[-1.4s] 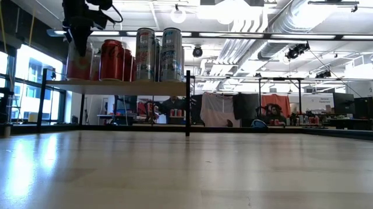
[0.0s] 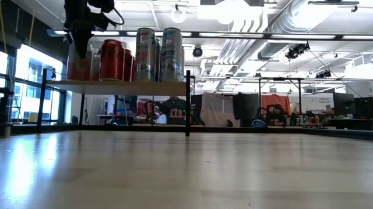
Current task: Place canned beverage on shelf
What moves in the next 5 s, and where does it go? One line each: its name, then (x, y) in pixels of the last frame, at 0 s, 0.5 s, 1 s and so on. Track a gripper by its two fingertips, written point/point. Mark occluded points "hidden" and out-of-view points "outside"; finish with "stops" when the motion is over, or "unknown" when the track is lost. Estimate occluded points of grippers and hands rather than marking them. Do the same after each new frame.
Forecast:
left gripper: (77, 56)/(83, 59) (73, 56)/(78, 58) (68, 56)/(74, 58) (64, 56)/(70, 57) (67, 54)/(75, 56) (70, 51)/(80, 54) (67, 49)/(87, 44) (80, 48)/(100, 40) (76, 48)/(97, 42) (75, 48)/(96, 45) (77, 50)/(98, 48)

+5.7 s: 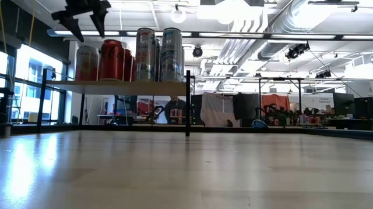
left gripper: (83, 42)/(103, 38) (93, 45)/(112, 39) (95, 47)/(113, 40) (94, 47)/(108, 42) (96, 48)/(105, 43) (97, 48)/(104, 45) (93, 47)/(100, 45) (92, 46)/(99, 44) (84, 39)/(91, 37) (87, 49)/(92, 47) (88, 52)/(93, 50)

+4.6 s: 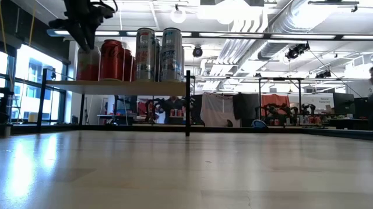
left gripper: (88, 52)/(93, 49) (88, 52)/(93, 50) (89, 52)/(93, 50) (91, 48)/(97, 46) (106, 27)/(111, 25) (110, 30)/(115, 27) (109, 41)/(114, 39) (108, 33)/(113, 30) (107, 24)/(112, 21) (107, 19)/(111, 16) outside

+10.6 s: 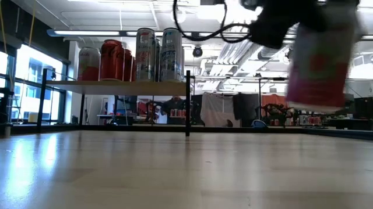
pink and white Spindrift can: (322, 58) (264, 83) (235, 98) (226, 103) (221, 105) (219, 105) stops
right gripper: (319, 31)/(349, 41) (251, 60)/(289, 67) (216, 77)/(260, 82) (201, 78)/(250, 84) (200, 62)/(250, 64) (208, 37)/(255, 30) (215, 17)/(259, 3) outside outside outside outside

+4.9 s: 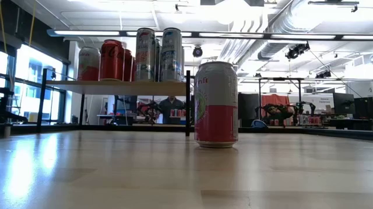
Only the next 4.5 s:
left gripper: outside outside (174, 24)/(184, 0) (179, 50)/(194, 22) (186, 68)/(206, 38) (190, 72)/(208, 48) (198, 70)/(214, 52) (214, 80)/(235, 68) (211, 85)/(239, 71) (211, 85)/(238, 71)

